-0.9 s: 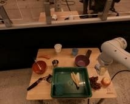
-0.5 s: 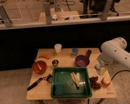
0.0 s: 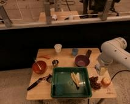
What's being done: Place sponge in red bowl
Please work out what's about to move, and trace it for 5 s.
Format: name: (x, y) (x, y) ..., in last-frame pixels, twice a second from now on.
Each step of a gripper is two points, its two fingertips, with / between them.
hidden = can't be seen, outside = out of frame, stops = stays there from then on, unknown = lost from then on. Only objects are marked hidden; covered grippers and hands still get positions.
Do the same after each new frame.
robot's right gripper: (101, 74)/(97, 60) (101, 74)/(97, 60) (100, 74)/(97, 60) (94, 77)/(89, 61) (81, 81)/(74, 65) (81, 81)/(74, 65) (74, 87)/(67, 73) (66, 90)/(59, 76) (66, 90)/(59, 76) (65, 91)/(58, 78) (65, 92)/(57, 79)

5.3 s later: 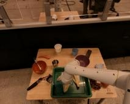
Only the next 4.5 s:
teal sponge: (60, 90) (59, 88) (62, 85) (65, 82) (56, 75) (48, 66) (44, 67) (41, 67) (40, 65) (40, 64)
robot's right gripper: (64, 91)/(57, 81) (62, 87)/(60, 84) (66, 84)/(65, 83) (67, 78)/(67, 77) (60, 72)/(60, 71) (51, 63)/(51, 62) (47, 64)/(47, 63) (44, 64)/(44, 63) (44, 67)/(42, 59) (45, 68)/(42, 57)

